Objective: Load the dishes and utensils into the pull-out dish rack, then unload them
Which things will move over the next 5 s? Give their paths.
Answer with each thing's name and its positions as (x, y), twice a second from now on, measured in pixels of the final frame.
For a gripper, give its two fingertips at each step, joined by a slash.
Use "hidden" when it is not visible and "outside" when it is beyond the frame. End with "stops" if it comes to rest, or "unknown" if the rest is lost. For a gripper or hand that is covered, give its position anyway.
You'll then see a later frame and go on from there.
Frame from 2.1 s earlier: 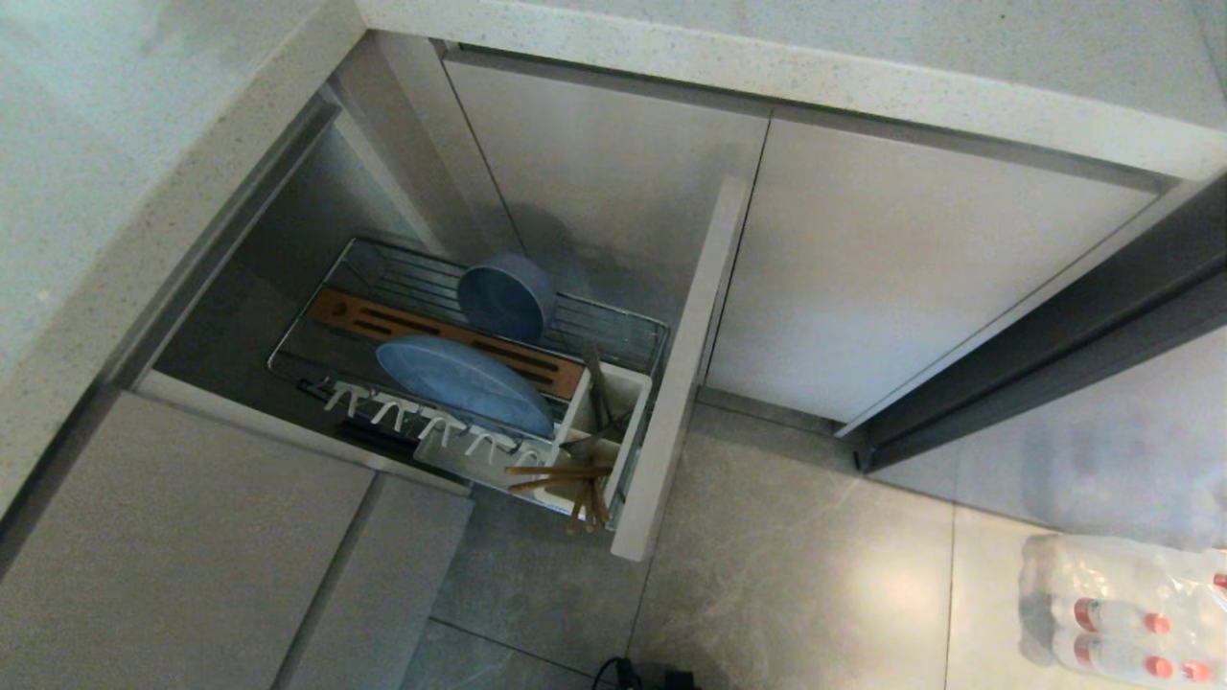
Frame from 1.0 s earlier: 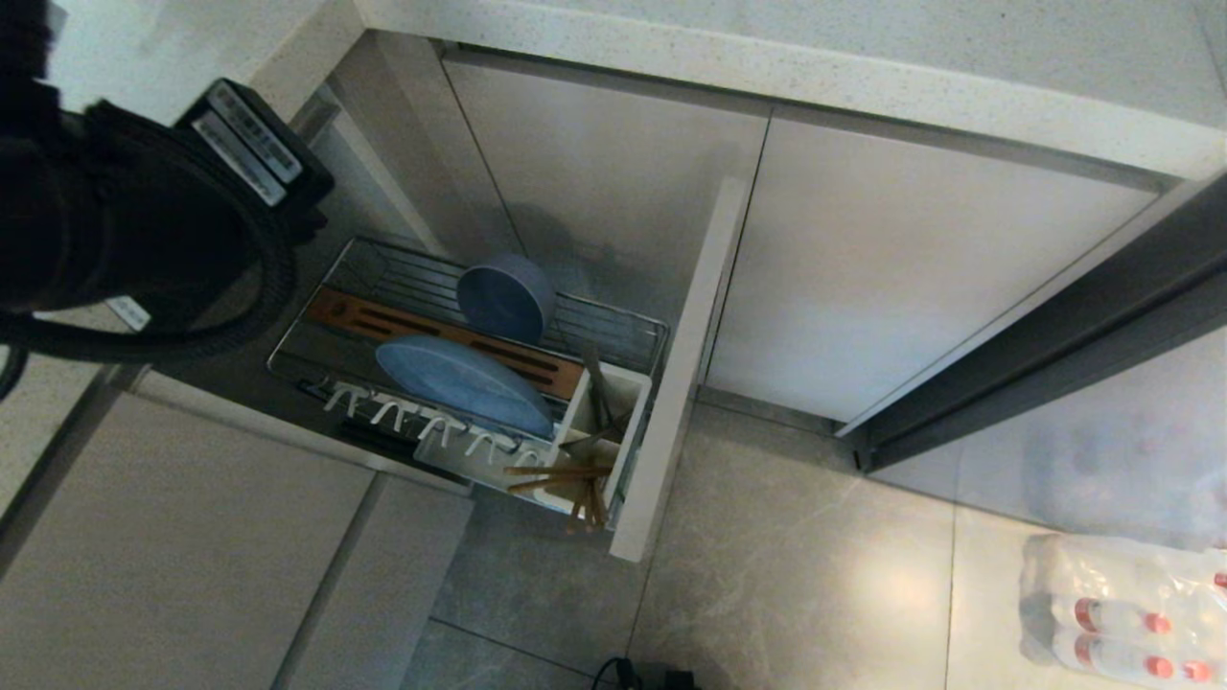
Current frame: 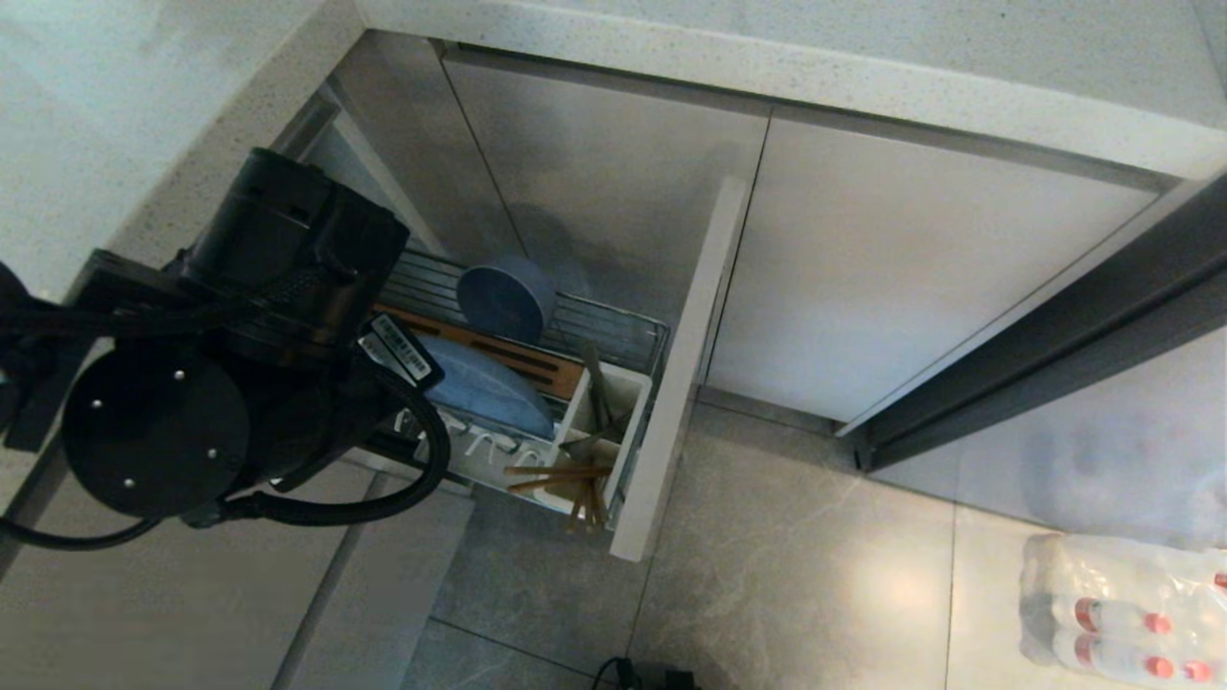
blue plate: (464, 385) (464, 385) (464, 385) (464, 385) (464, 385) (464, 385) (456, 384) (410, 358) (368, 308) (337, 255) (274, 197)
robot's left gripper: (387, 387)/(389, 385) (388, 379)/(446, 341) (405, 390)/(490, 338) (427, 384)/(515, 332) (422, 391)/(513, 339) (437, 388)/(503, 350) (461, 373)/(481, 362) (456, 350)/(469, 342) (449, 284)/(456, 279) (445, 244)/(453, 238) (262, 90)/(270, 83)

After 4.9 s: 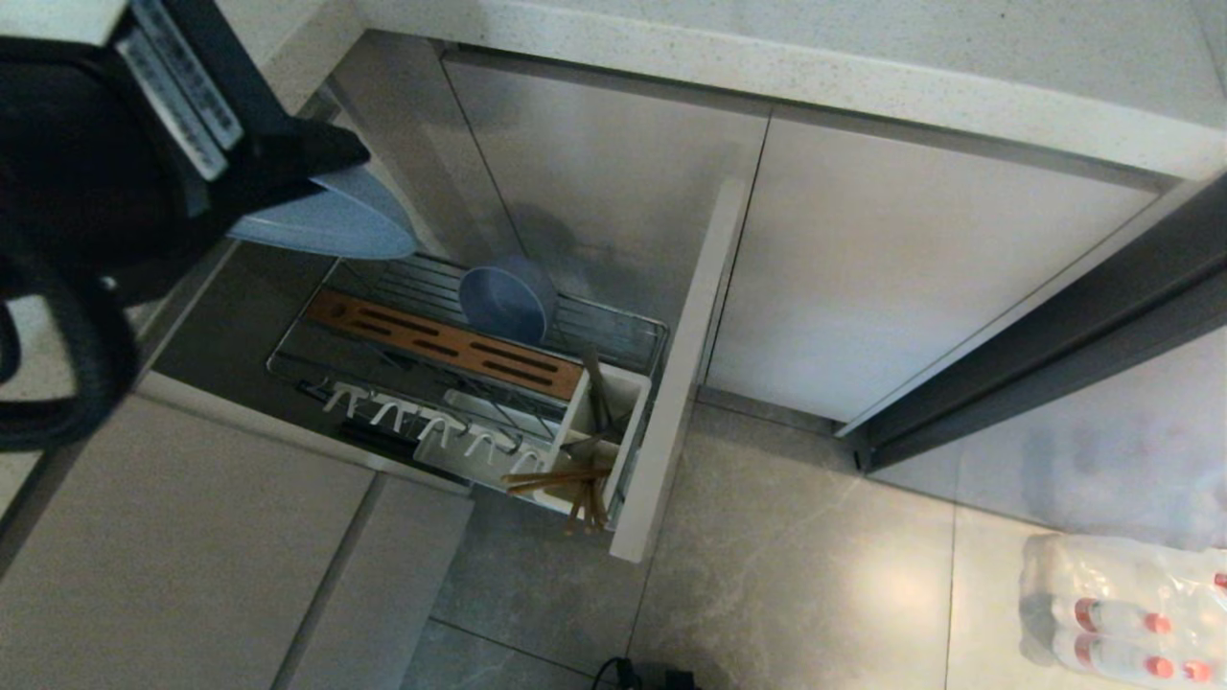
robot's left gripper: (333, 147)/(342, 140) outside outside outside outside stops

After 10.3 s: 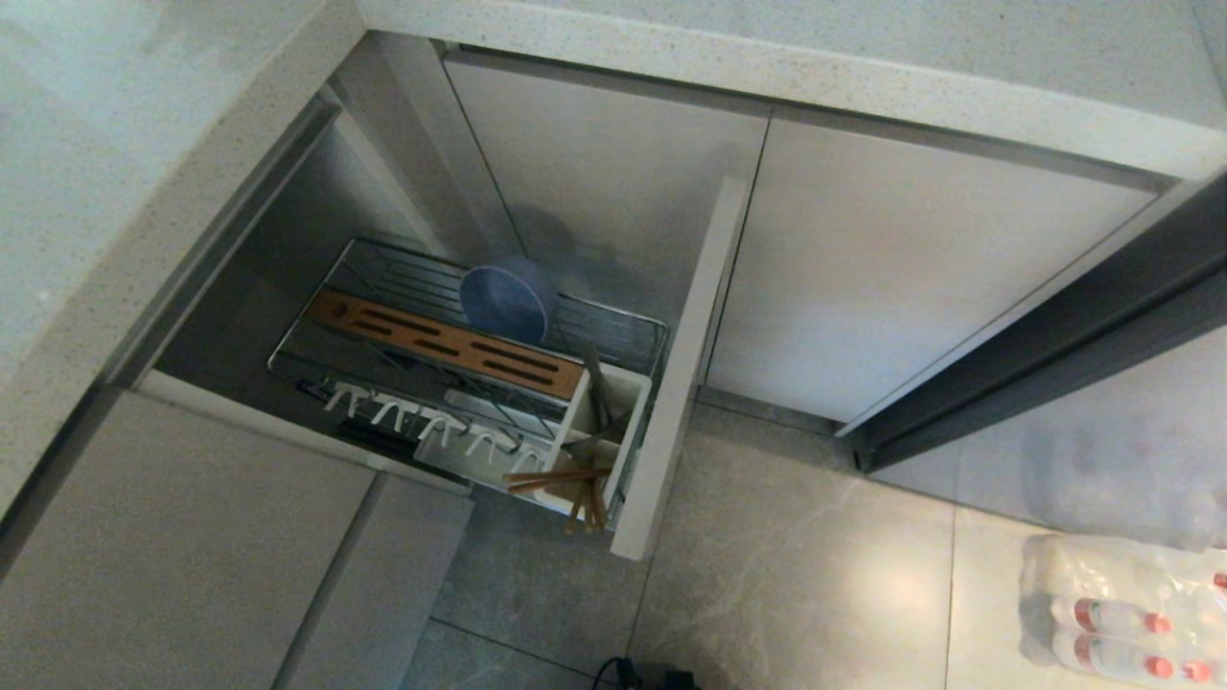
robot's left gripper: outside outside (125, 170)/(126, 167) (312, 247)/(313, 245) (431, 278)/(432, 276) (486, 287)/(488, 285) (497, 294)/(499, 292) (507, 294)/(508, 292) (498, 298)/(504, 294) (473, 303)/(527, 269) (479, 285)/(548, 244)

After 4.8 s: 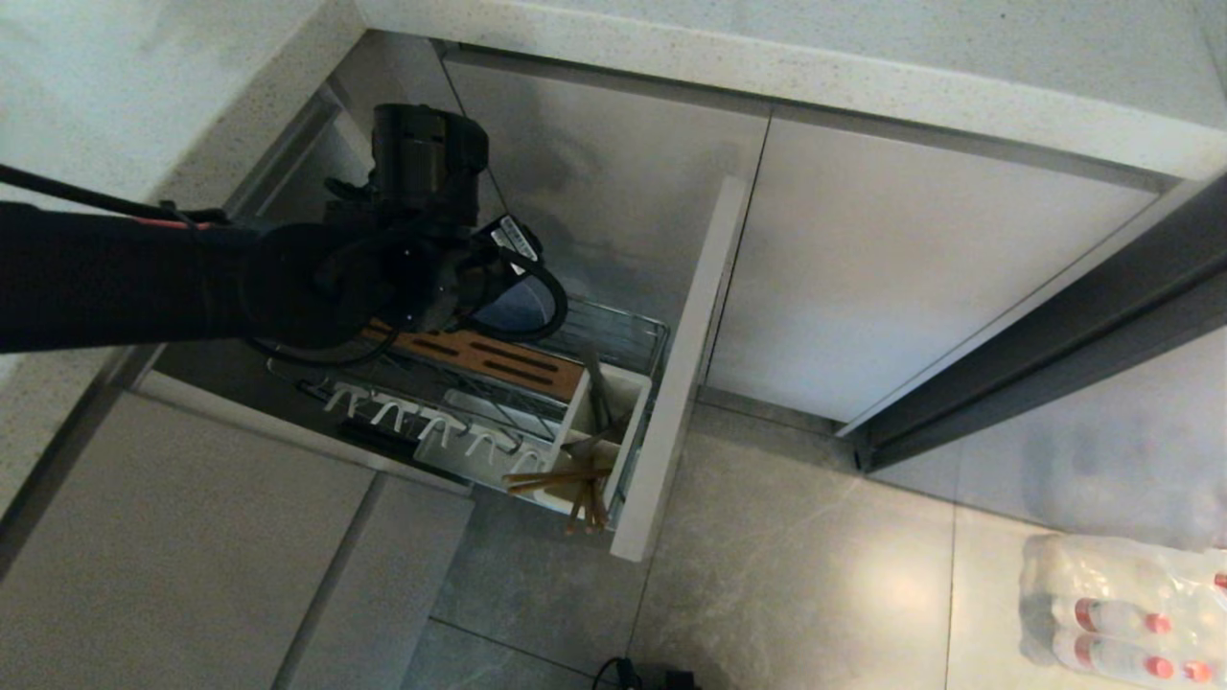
blue bowl: (506, 299) (506, 299) (506, 299) (506, 299) (504, 295) (446, 238) (351, 145) (257, 53) hidden hidden hidden
robot's left gripper: (470, 284)/(536, 244) (486, 289)/(558, 247) (494, 297)/(568, 255) (495, 295)/(565, 256) (527, 277)/(535, 273) (533, 266)/(537, 264) (532, 206)/(536, 203) (387, 4)/outside outside outside outside

